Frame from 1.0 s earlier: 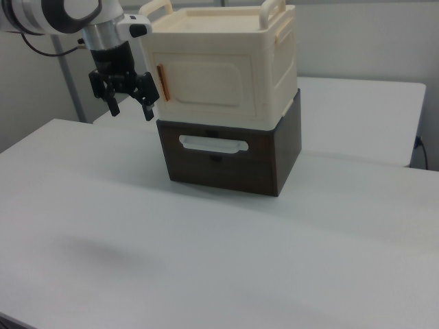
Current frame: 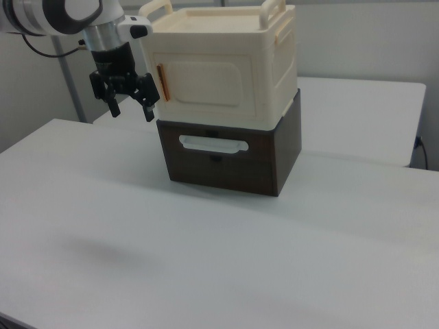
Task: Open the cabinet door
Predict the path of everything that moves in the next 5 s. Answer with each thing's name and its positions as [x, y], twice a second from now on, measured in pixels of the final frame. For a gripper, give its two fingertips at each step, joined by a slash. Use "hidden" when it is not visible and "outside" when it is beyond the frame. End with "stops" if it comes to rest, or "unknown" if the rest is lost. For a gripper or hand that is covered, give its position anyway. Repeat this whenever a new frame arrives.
cream cabinet door with orange handle: [204, 85] [204, 85] [204, 85] [204, 85] [204, 85] [204, 85] [204, 85] [204, 85] [204, 87] [202, 90] [210, 98]
gripper: [151, 120]/[120, 116] [151, 122]/[120, 118] [163, 108]/[129, 109] [180, 84]/[150, 86] [171, 75]/[157, 74] [166, 73]/[152, 71] [165, 75]/[158, 74] [164, 75]/[159, 74] [164, 75]/[159, 74] [156, 84]/[151, 83] [157, 104]/[149, 104]

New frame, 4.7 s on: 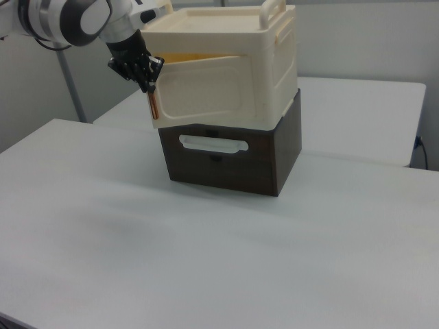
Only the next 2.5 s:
cream cabinet door with orange handle: [202, 92] [218, 103] [233, 113] [243, 113] [252, 113] [257, 113]
gripper: [154, 90]/[148, 90] [189, 130]/[163, 127] [234, 143]/[193, 133] [208, 125]/[167, 116] [148, 114]/[118, 105] [157, 123]/[127, 117]

